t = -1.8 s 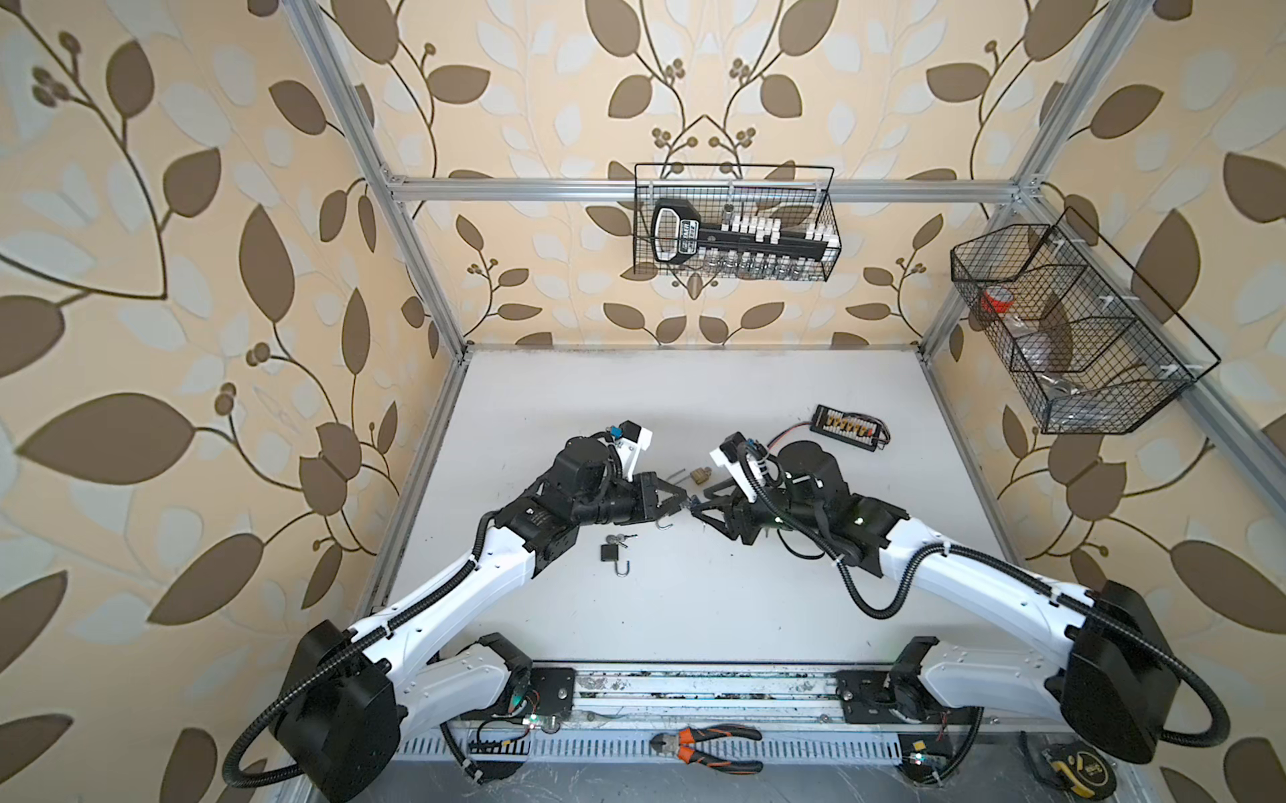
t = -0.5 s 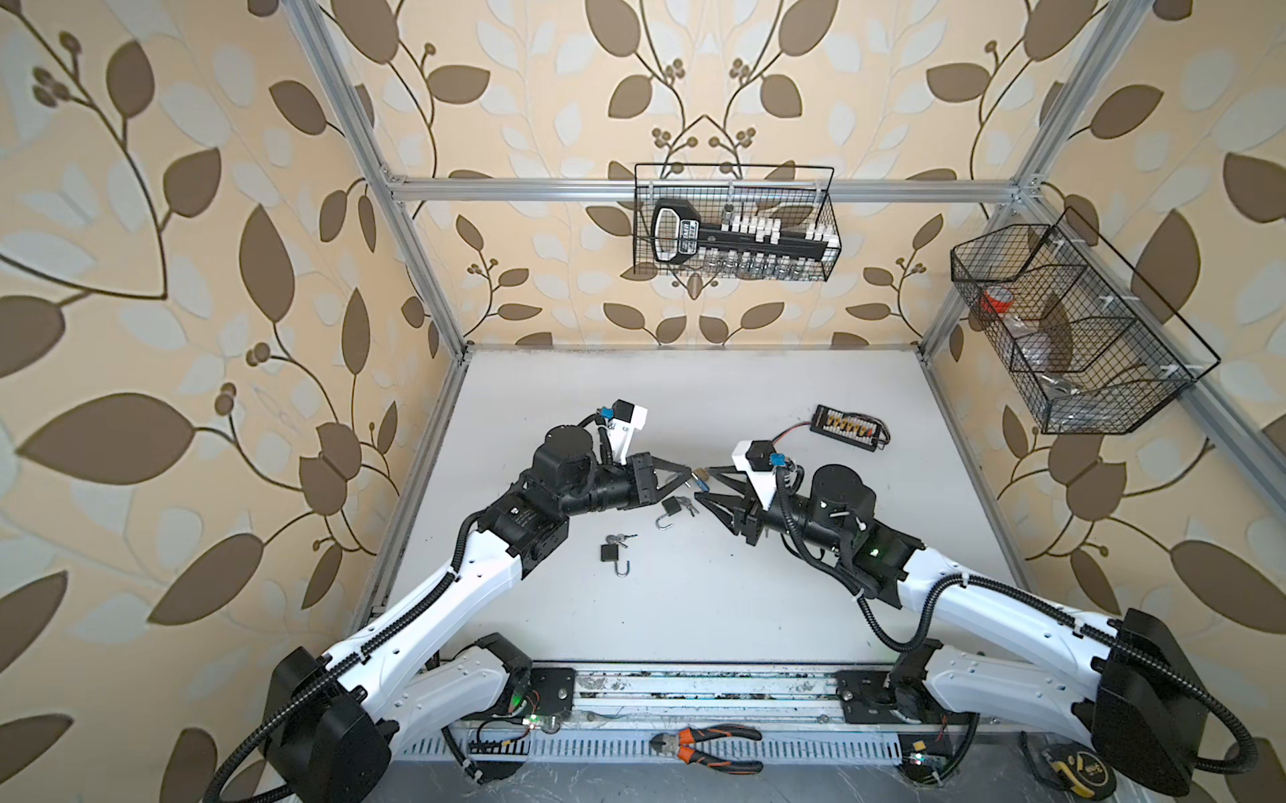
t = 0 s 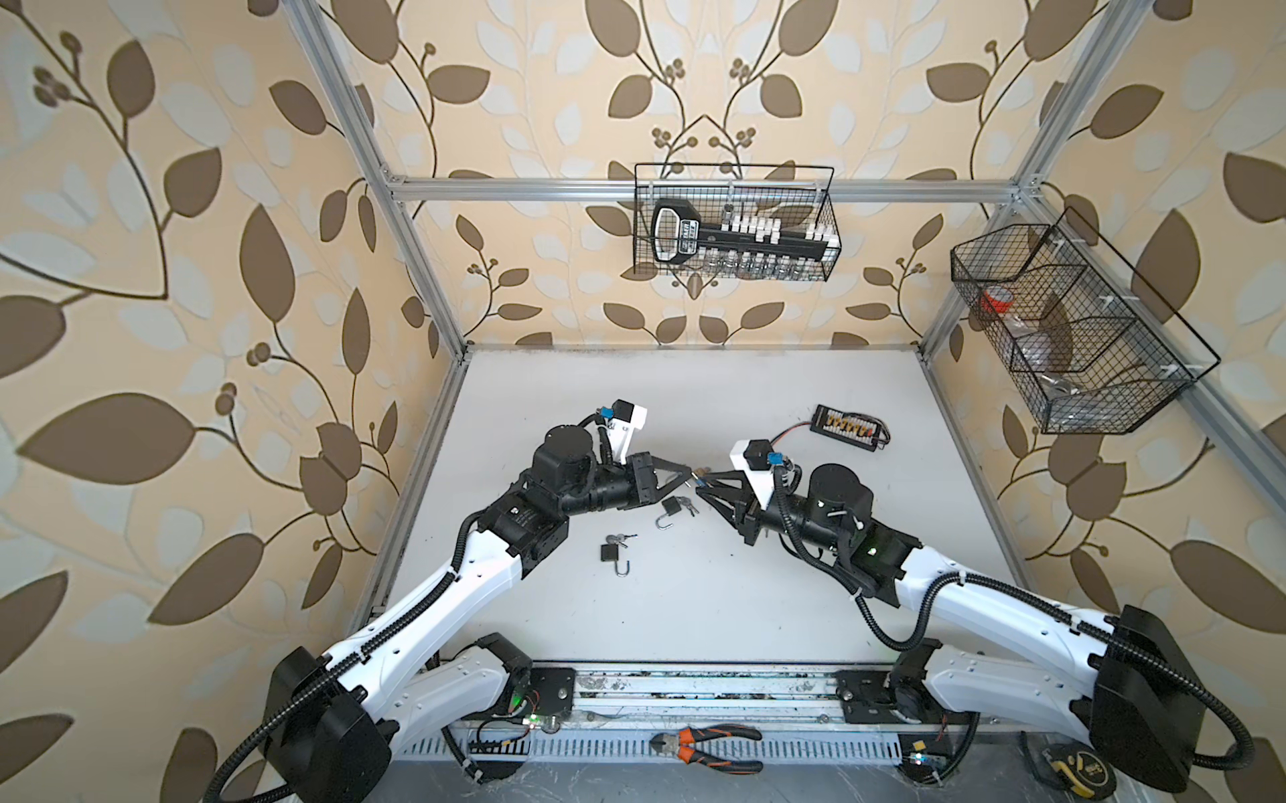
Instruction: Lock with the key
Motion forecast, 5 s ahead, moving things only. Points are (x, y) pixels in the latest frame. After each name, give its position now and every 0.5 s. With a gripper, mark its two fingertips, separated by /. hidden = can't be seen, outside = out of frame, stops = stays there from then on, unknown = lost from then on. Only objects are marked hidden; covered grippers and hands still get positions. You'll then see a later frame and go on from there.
blue padlock: (701, 484) (699, 480) (708, 485) (714, 490) (716, 491) (721, 486) (725, 488) (725, 490) (727, 488) (733, 478) (727, 492)
small keys on a ring: (709, 500) (709, 496) (721, 508) (728, 516) (730, 515) (733, 510) (737, 512) (737, 514) (739, 513) (742, 503) (735, 512)
robot's left gripper: (689, 473)/(690, 472) (690, 470)/(691, 470) (700, 467)/(701, 468) (706, 475)/(706, 477) (713, 475)/(714, 477) (724, 471)/(725, 472) (724, 472)/(725, 474) (721, 476)/(722, 477) (724, 474)/(725, 476) (736, 463)/(737, 465) (723, 483)/(725, 484)
robot's right gripper: (697, 489)/(704, 478) (701, 485)/(703, 482) (714, 488)/(713, 485) (720, 497)/(718, 494) (721, 493)/(720, 491) (726, 488)/(725, 485) (730, 489)/(730, 486) (730, 495)/(729, 491) (731, 491)/(730, 487) (738, 474)/(736, 471) (752, 489)/(749, 458)

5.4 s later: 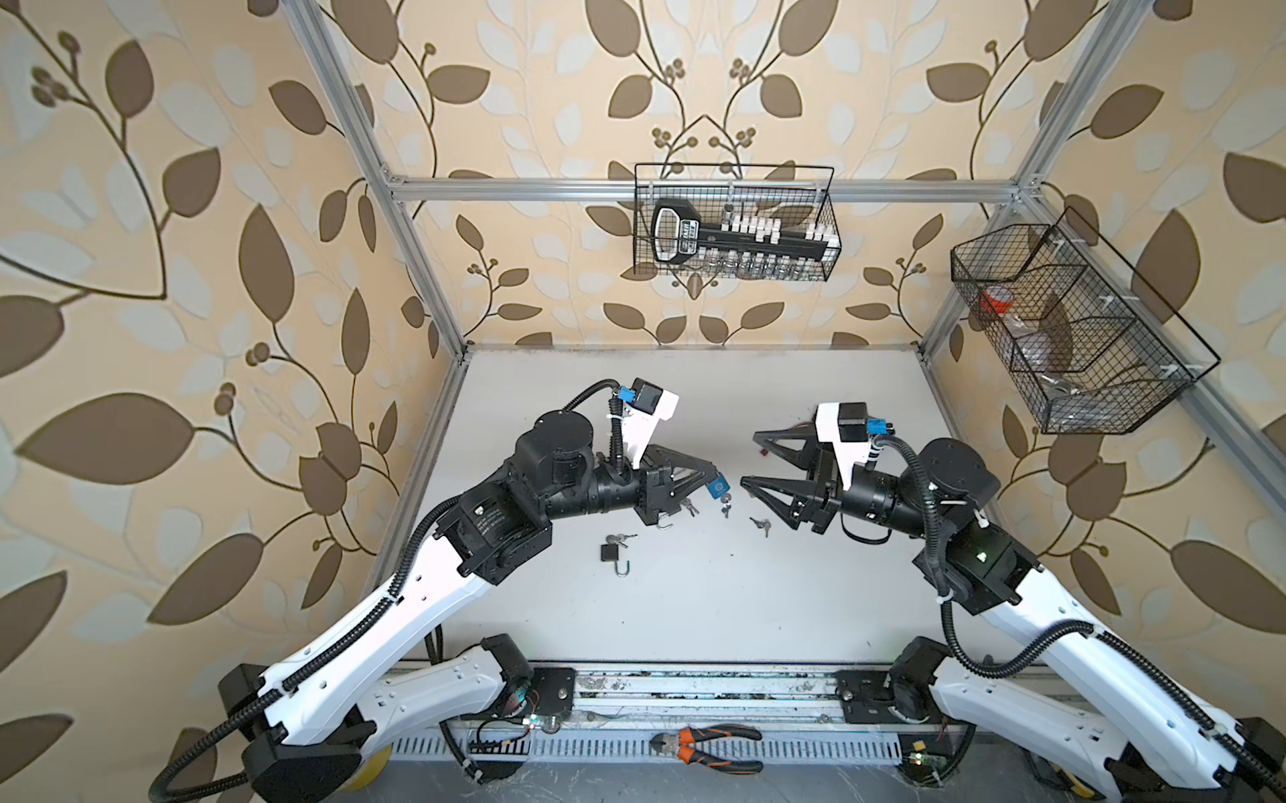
blue padlock: (717, 484) (707, 468) (707, 470) (705, 466) (713, 464) (721, 473) (736, 500) (747, 454) (747, 434) (744, 425) (743, 424)
small keys on a ring: (725, 506) (717, 484) (715, 486) hidden hidden hidden hidden hidden hidden (748, 452) (748, 452)
robot's left gripper: (713, 470)/(714, 471) (702, 455)/(704, 456) (701, 458)/(703, 459) (701, 457)/(702, 458) (700, 457)/(702, 458) (687, 450)/(705, 459) (693, 462)/(710, 478) (698, 468)/(714, 487) (717, 458)/(741, 476) (738, 448)/(753, 462) (747, 455)/(749, 457)
robot's right gripper: (743, 479)/(754, 439) (690, 506)/(715, 461) (694, 482)/(718, 450) (692, 472)/(705, 454) (693, 471)/(703, 457) (709, 476)/(718, 462) (723, 514)/(728, 496) (733, 474)/(740, 459) (738, 419)/(746, 413) stops

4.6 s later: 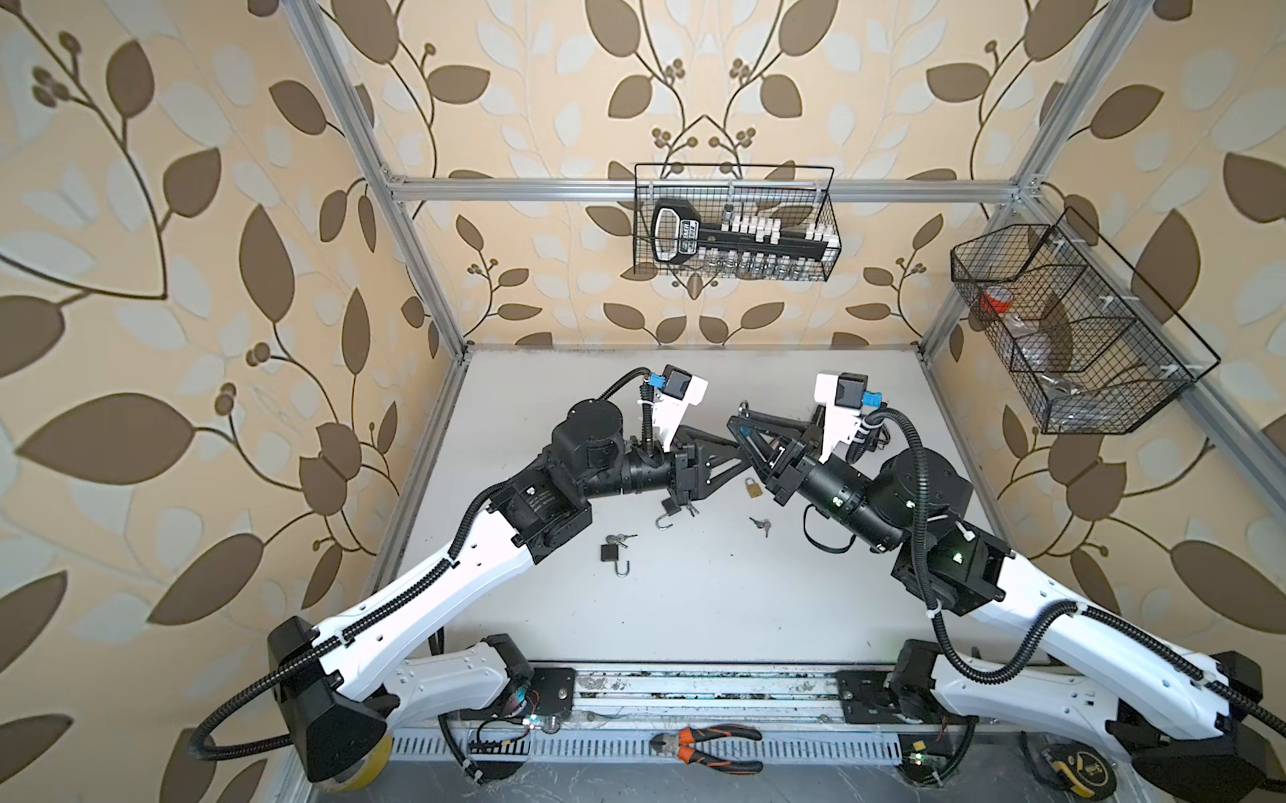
robot's left gripper: (741, 449)/(753, 460) (747, 456)/(749, 457) (742, 449)/(760, 466) (752, 449)/(762, 459) (756, 453)/(758, 456) (756, 456)/(757, 457) (745, 503)/(747, 505) (719, 448)/(754, 483) (743, 434)/(769, 464) (757, 429)/(767, 442) (763, 436)/(765, 438)
robot's right gripper: (731, 420)/(738, 416) (732, 419)/(739, 415) (734, 418)/(740, 414) (734, 417)/(740, 413) (734, 417)/(741, 413) (740, 414)/(747, 410) (758, 402)/(766, 398) (758, 404)/(767, 401) (748, 405)/(756, 403) stops

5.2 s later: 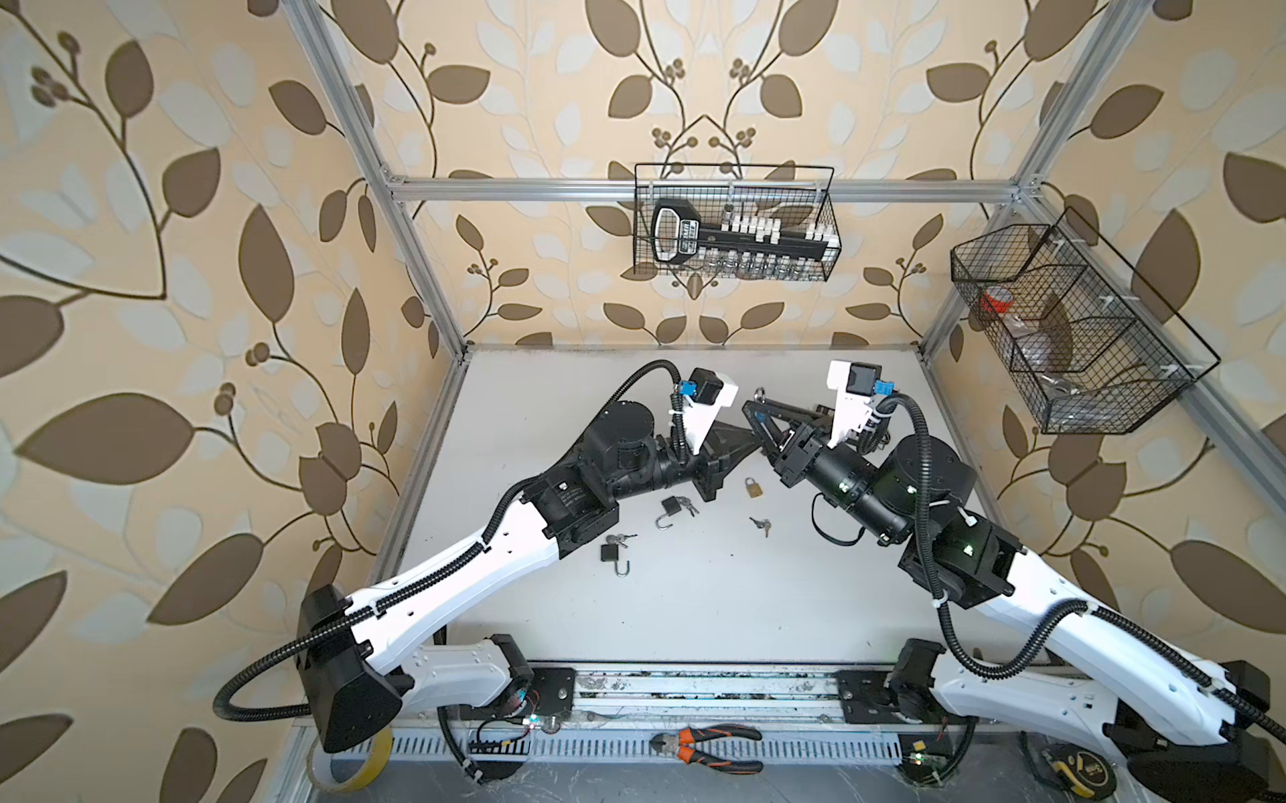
blue padlock: (758, 410) (772, 395) (770, 397) (766, 399) (766, 399) (760, 405) (766, 402) (765, 418) (749, 443) (742, 452) (742, 450)
robot's left gripper: (763, 438)/(764, 440) (735, 472)/(745, 484) (743, 423)/(772, 462) (764, 413)/(776, 428) (771, 423)/(773, 425) (759, 452)/(761, 455) (737, 452)/(755, 477) (709, 430)/(739, 457) (708, 419)/(734, 433) (725, 433)/(745, 440) (737, 437)/(742, 439)
robot's right gripper: (747, 405)/(755, 403) (758, 392)/(766, 390) (757, 392)/(764, 392) (755, 394)/(761, 394) (754, 394)/(761, 394) (750, 399)/(758, 398) (754, 396)/(762, 394) (753, 419)/(763, 409) (730, 457)/(737, 443) stops

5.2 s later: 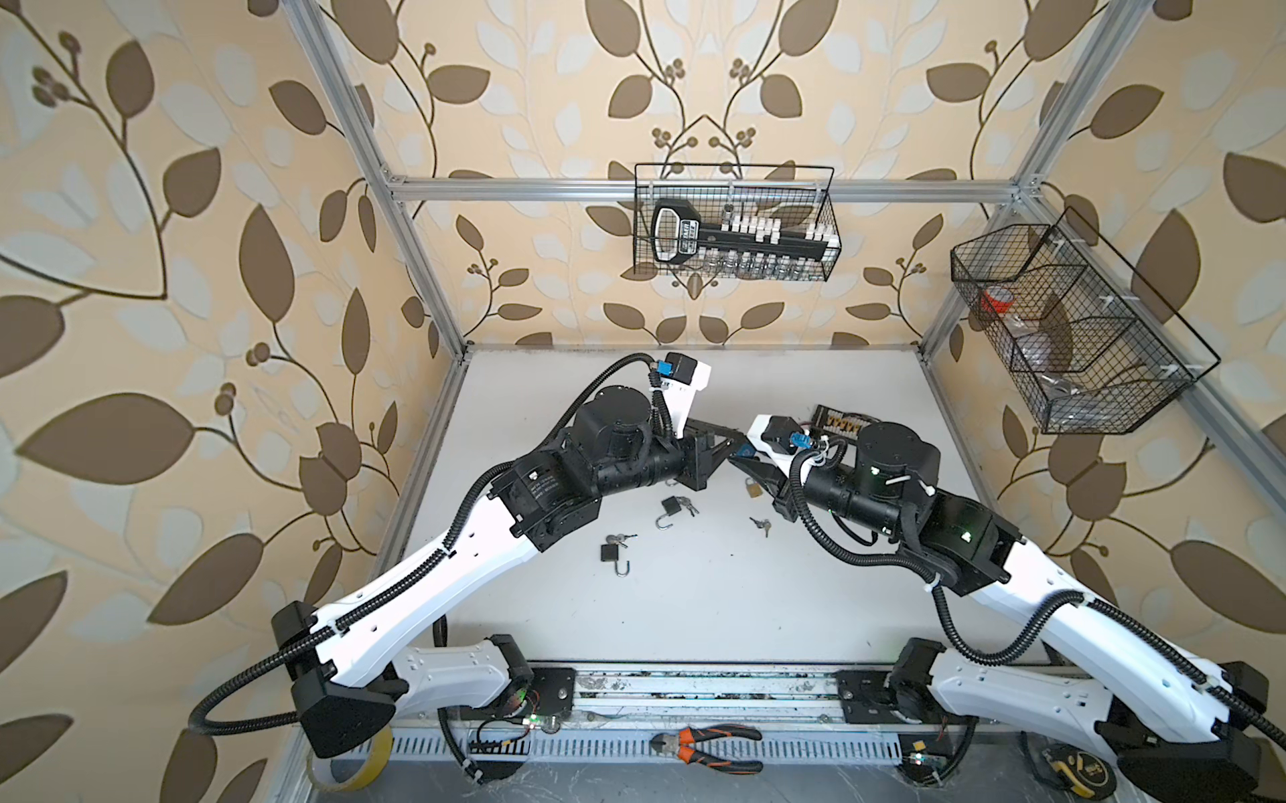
blue padlock: (742, 450) (733, 458) (721, 454) (721, 455) (721, 452) (708, 445) (646, 456) (618, 463) (617, 466) (625, 468) (675, 480)
small keys on a ring: hidden (743, 470) (731, 468) (731, 469) (729, 468) (738, 476) hidden hidden (731, 532) stops
robot's left gripper: (738, 437)/(741, 438) (730, 441)/(733, 442) (717, 438)/(719, 439) (718, 441)/(721, 442) (717, 438)/(720, 439) (707, 435)/(709, 436) (645, 433)/(647, 434) (614, 452)/(616, 452) (612, 455)/(615, 454) (620, 458)/(623, 457) (673, 467)/(675, 467)
robot's right gripper: (730, 456)/(738, 442) (728, 471)/(749, 433) (729, 493)/(752, 457) (718, 474)/(729, 455) (724, 464)/(725, 462) (737, 471)/(738, 470) (740, 505)/(741, 504) (736, 521)/(737, 521) (734, 530)/(738, 528) (727, 499)/(751, 488) (712, 527)/(736, 480)

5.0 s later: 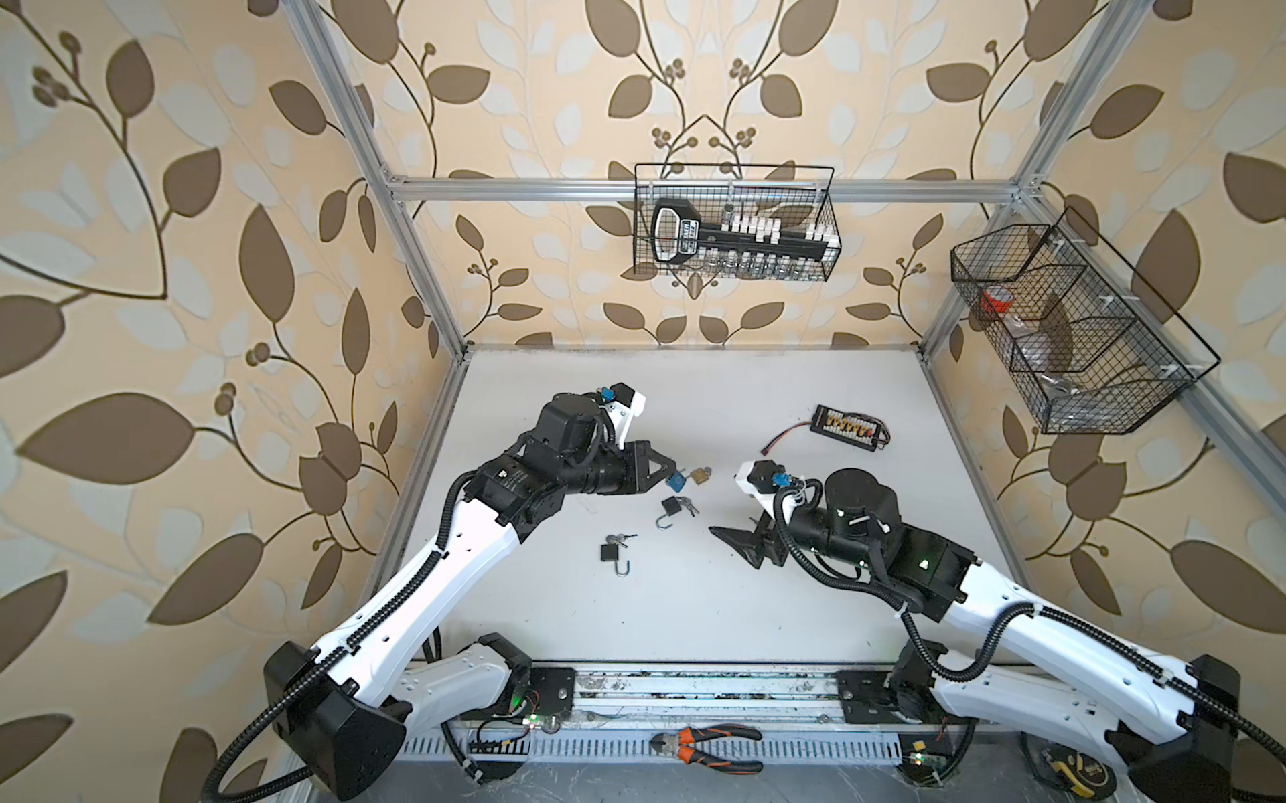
blue padlock: (675, 480) (695, 490) (695, 489) (705, 480) (721, 466) hidden hidden hidden hidden hidden hidden
robot's left gripper: (673, 467)/(675, 467) (693, 477)/(695, 477) (693, 478)/(695, 478) (689, 476)/(700, 476) (616, 473)/(666, 466) (587, 492)/(635, 478) (586, 495)/(633, 480) (585, 497)/(631, 479) (564, 509)/(598, 477) (556, 507)/(585, 473) (556, 511)/(585, 477)
robot's right gripper: (712, 527)/(736, 480) (686, 523)/(705, 486) (687, 500)/(697, 484) (690, 495)/(698, 483) (728, 481)/(736, 475) (721, 487)/(729, 482) (721, 494)/(729, 489) (716, 488)/(732, 478) (682, 512)/(694, 491) (663, 516)/(669, 490) (667, 521)/(671, 500)

